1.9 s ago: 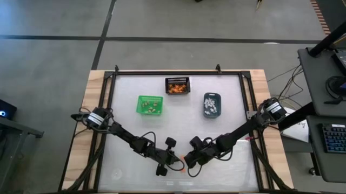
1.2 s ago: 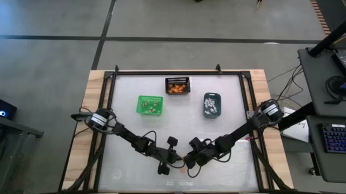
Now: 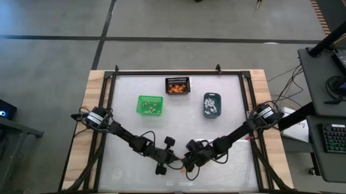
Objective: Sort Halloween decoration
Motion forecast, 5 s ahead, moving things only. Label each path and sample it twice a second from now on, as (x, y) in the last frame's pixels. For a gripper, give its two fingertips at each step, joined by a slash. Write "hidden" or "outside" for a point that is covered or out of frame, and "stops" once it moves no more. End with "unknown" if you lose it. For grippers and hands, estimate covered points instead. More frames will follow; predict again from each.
robot's left gripper: (178, 159)/(178, 159) (178, 159)/(178, 159) (177, 159)/(177, 159) (177, 159)/(177, 159) (178, 159)/(178, 159) (178, 159)/(178, 159) (178, 159)/(178, 159) (178, 159)/(178, 159) (177, 157)/(177, 157) (171, 151)/(171, 151) (161, 139)/(161, 139)
robot's right gripper: (181, 160)/(184, 156) (183, 161)/(183, 154) (181, 163)/(181, 157) (181, 161)/(181, 157) (180, 160)/(180, 157) (179, 160)/(180, 154) (179, 160)/(178, 156) (179, 159)/(179, 158) (179, 159)/(179, 159) (182, 157)/(182, 157) (182, 113)/(182, 113)

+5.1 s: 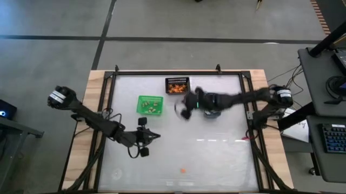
robot's left gripper: (161, 137)/(161, 137) (161, 134)/(161, 134) (162, 135)/(162, 135) (163, 135)/(163, 135) (167, 145)/(167, 145) (176, 156)/(176, 156) (180, 163)/(180, 163) (180, 165)/(180, 165) (180, 165)/(180, 165) (181, 165)/(181, 165) (179, 170)/(179, 170)
robot's right gripper: (182, 103)/(182, 103) (184, 85)/(185, 85) (184, 86)/(185, 84) (185, 91)/(188, 88) (189, 126)/(190, 121) (192, 162)/(192, 157) (188, 178)/(188, 173) (185, 176)/(186, 171) (184, 175)/(185, 170) (182, 164)/(184, 159) (185, 171)/(186, 166)

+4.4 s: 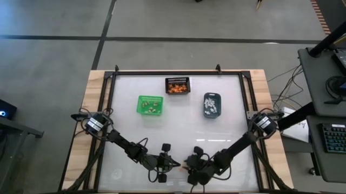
small orange pumpkin decoration: (181, 170) (181, 170) (181, 170) (181, 170) (181, 170) (181, 170) (181, 170) (181, 170) (181, 170) (181, 169) (179, 161)

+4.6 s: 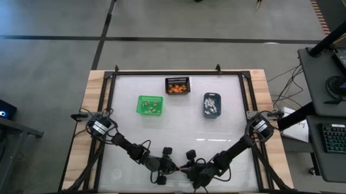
small orange pumpkin decoration: (181, 169) (178, 159) (175, 148) (174, 127) (174, 90) (174, 85) (173, 87) stops
robot's left gripper: (179, 170)/(179, 170) (176, 170)/(176, 170) (171, 168)/(171, 168) (163, 166)/(163, 166) (154, 154)/(154, 154) (151, 147)/(151, 147) (151, 146)/(151, 146) (151, 146)/(151, 146) (148, 138)/(148, 138) (146, 124)/(146, 124) (139, 118)/(139, 118)
robot's right gripper: (182, 168)/(181, 167) (181, 168)/(181, 166) (178, 161)/(178, 159) (170, 126)/(171, 124) (169, 88)/(170, 87) (176, 79)/(177, 79) (175, 82)/(177, 80) (171, 89)/(174, 85) (176, 106)/(177, 101) (196, 109)/(197, 104) (211, 109)/(211, 105)

